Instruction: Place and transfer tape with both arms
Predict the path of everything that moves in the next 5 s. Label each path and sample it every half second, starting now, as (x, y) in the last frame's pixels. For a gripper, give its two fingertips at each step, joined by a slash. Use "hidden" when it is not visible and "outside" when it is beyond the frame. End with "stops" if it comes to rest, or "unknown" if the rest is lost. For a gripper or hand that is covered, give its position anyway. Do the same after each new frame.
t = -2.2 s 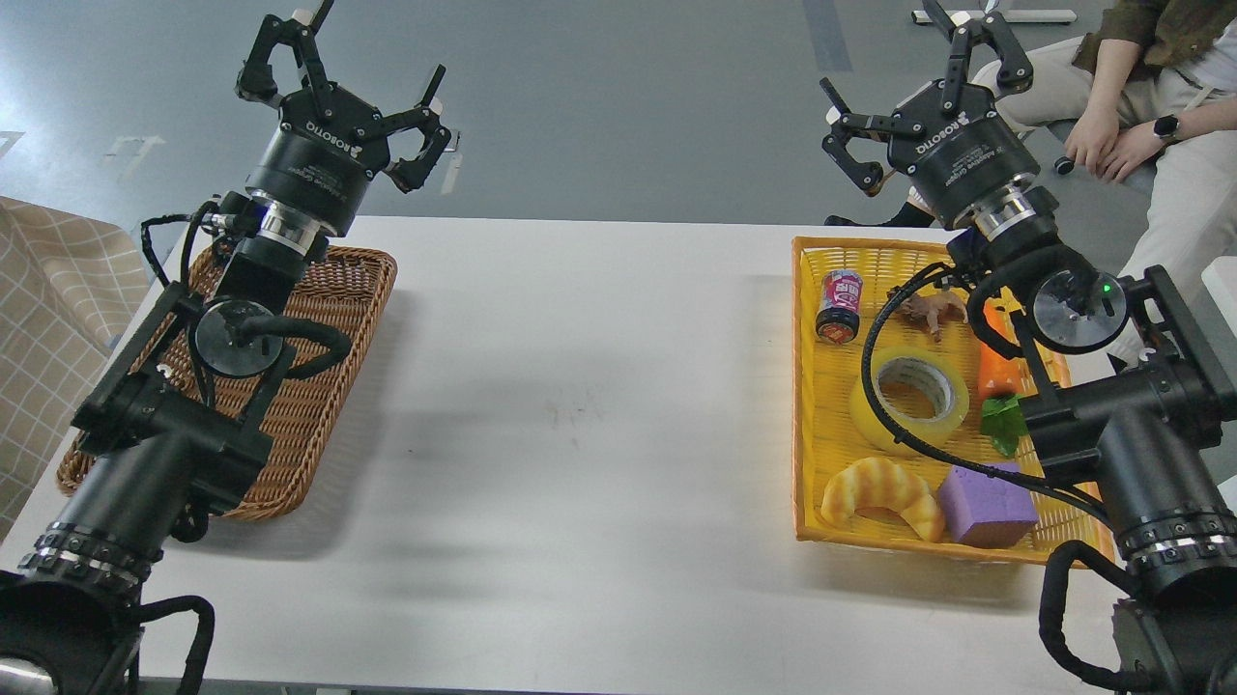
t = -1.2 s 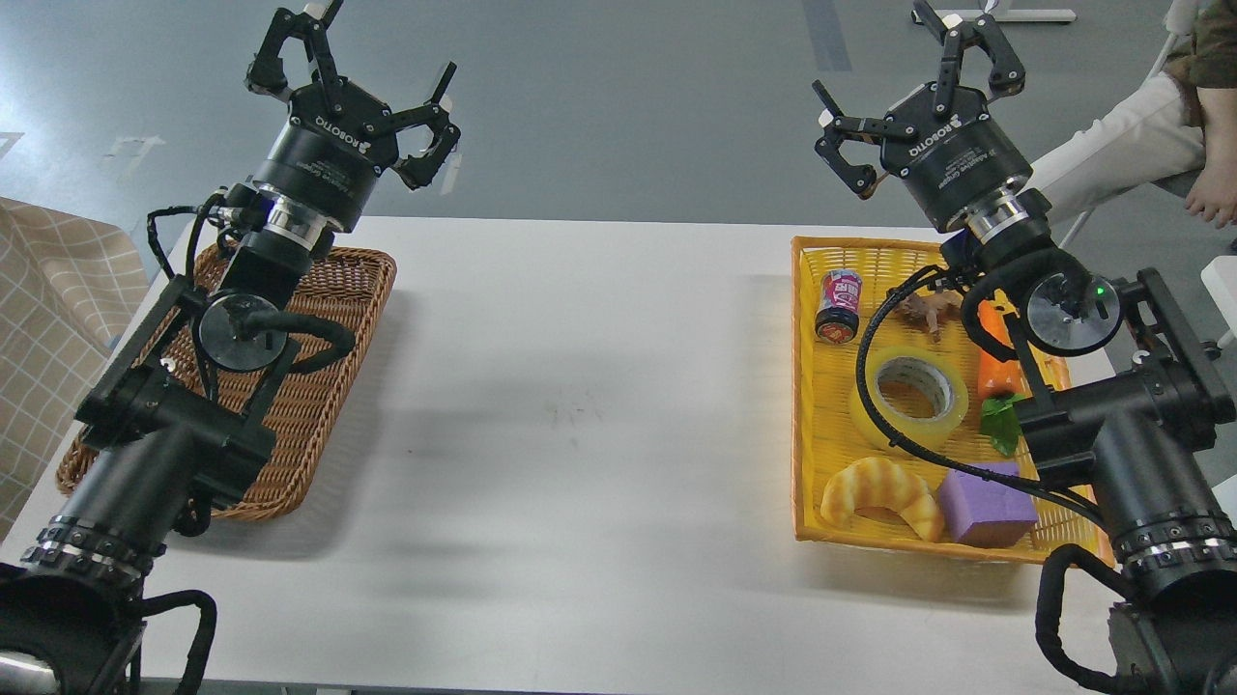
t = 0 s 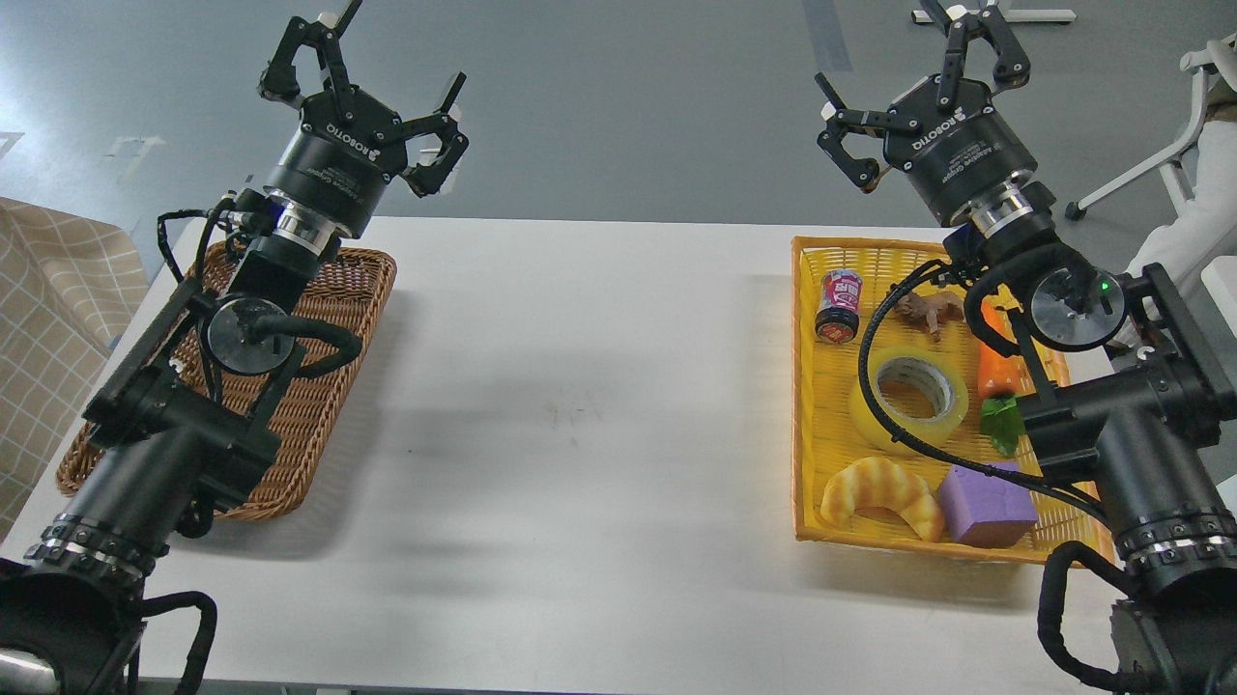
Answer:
robot's right gripper: outside/(825, 73) outside/(828, 72) (888, 14)/(804, 97) outside/(880, 79) (935, 33)/(937, 123) (934, 180)/(998, 209) (947, 257)/(1024, 261) (940, 310)/(1015, 311) (972, 353)/(1049, 351) (965, 369)/(1030, 369) (954, 368)/(996, 368)

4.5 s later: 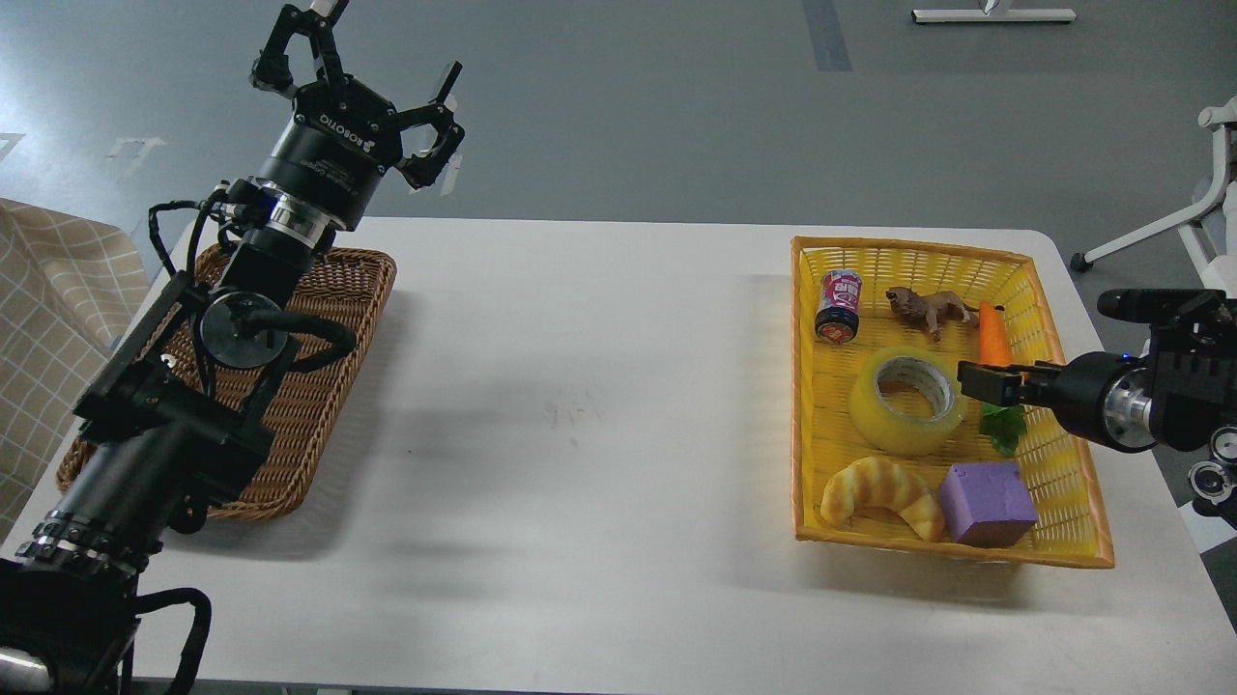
yellow tape roll: (908, 400) (908, 400) (908, 400) (908, 400) (897, 388) (834, 344) (772, 301) (696, 320) (667, 348) (639, 376) (637, 385)
robot's right gripper: (963, 369)/(1026, 369) (954, 369)/(997, 369) (934, 372)/(977, 373) (923, 386)/(952, 387) (942, 383)/(942, 383) (969, 281)/(969, 281) (851, 239)/(851, 239) (702, 303)/(702, 303) (652, 332)/(652, 332) (661, 354)/(661, 354) (662, 359)/(662, 359)

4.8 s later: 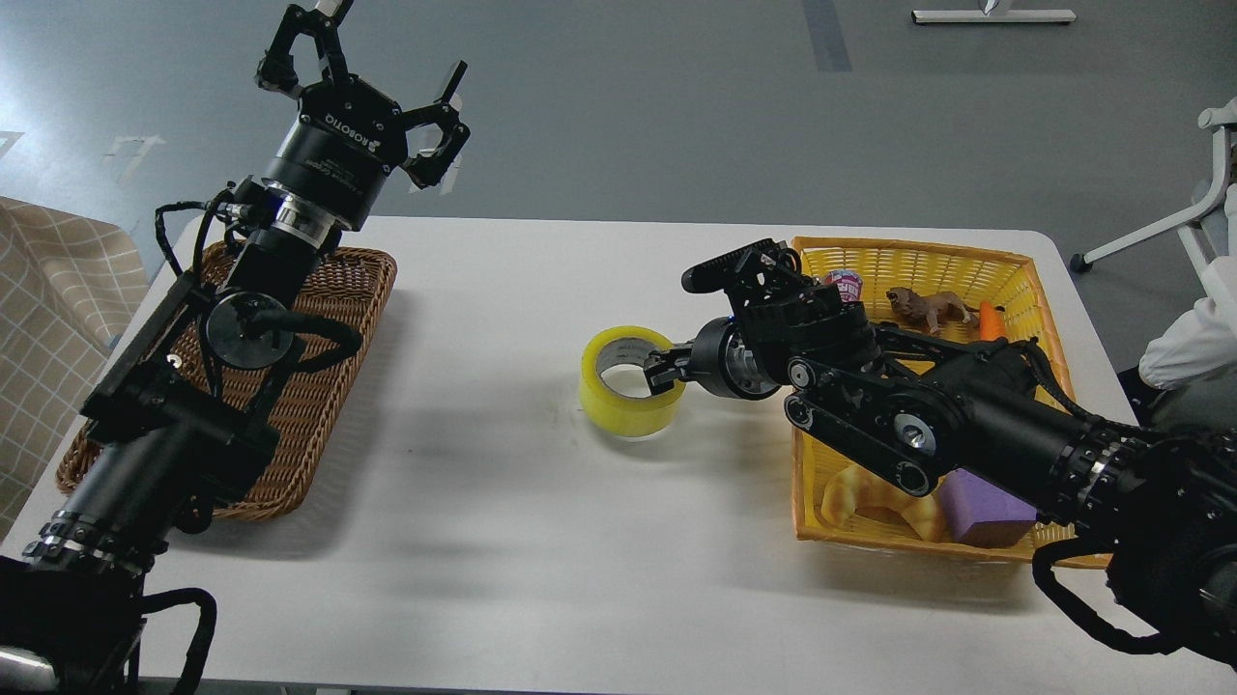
robot's left gripper: outside/(451, 61) outside/(451, 60) outside/(450, 59) outside/(450, 59) outside/(444, 59) outside/(429, 59) outside/(427, 61) outside/(438, 71) (458, 5)/(488, 89) (545, 143)/(513, 176) (545, 273)/(485, 247)
robot's right gripper: (662, 358)/(662, 358) (671, 359)/(671, 359) (657, 372)/(692, 359) (638, 376)/(704, 353) (690, 227)/(762, 211) (821, 46)/(856, 111) outside outside outside/(1015, 23) (1159, 25)/(1022, 74) (1144, 77)/(1016, 122)

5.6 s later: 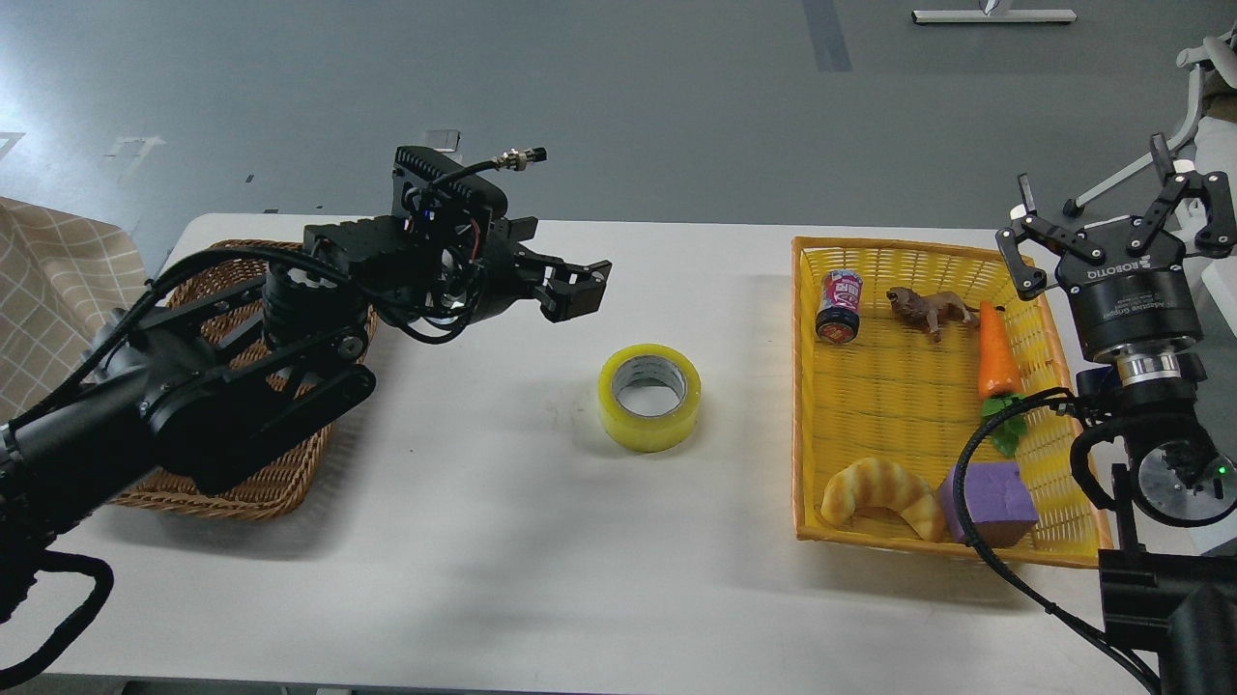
yellow tape roll: (647, 398) (647, 398) (647, 398) (647, 398) (649, 398) (652, 382) (592, 238) (438, 219) (316, 277) (253, 323) (228, 355)
robot's left gripper: (606, 268)/(539, 227) (644, 323)/(579, 287) (655, 359)/(593, 325) (657, 377)/(601, 346) (632, 381)/(613, 370) (638, 361)/(638, 361) (572, 215)/(572, 215) (410, 189)/(410, 189) (268, 271)/(268, 271) (228, 303)/(228, 303) (192, 337)/(192, 337)
robot's right gripper: (1153, 140)/(1030, 175) (1150, 146)/(1029, 180) (1150, 147)/(1028, 181) (1149, 153)/(1028, 187) (1148, 156)/(1027, 190) (1147, 160)/(1027, 194) (1147, 161)/(1027, 194) (1146, 161)/(1026, 194) (1136, 158)/(1018, 193) stops

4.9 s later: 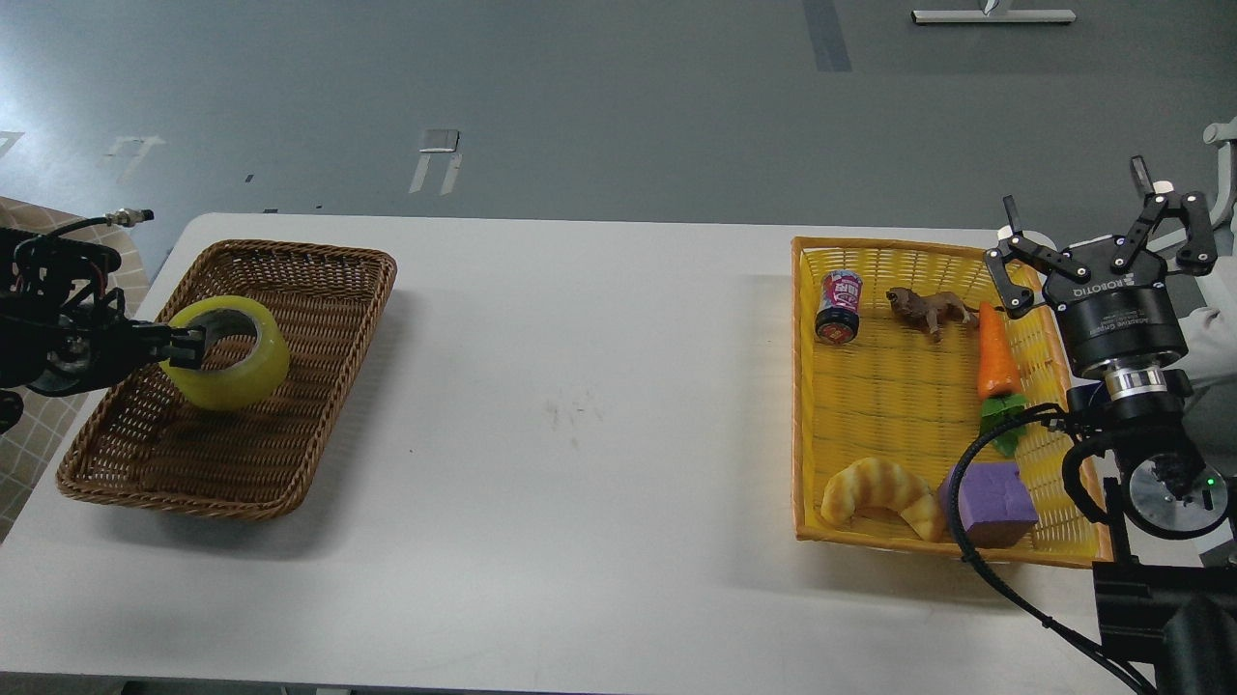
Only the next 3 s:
yellow tape roll: (226, 353) (243, 370) (250, 377) stops
robot's left gripper: (193, 332)/(193, 332) (210, 354)/(210, 354) (241, 362)/(187, 357) (255, 331)/(199, 332) (306, 63)/(283, 127) outside/(449, 44) outside/(532, 76)
robot's right gripper: (1132, 163)/(1015, 198) (1132, 163)/(1014, 198) (1131, 167)/(1014, 202) (1131, 171)/(1014, 206) (1128, 157)/(1011, 194) (1122, 61)/(1001, 121) outside/(919, 43)

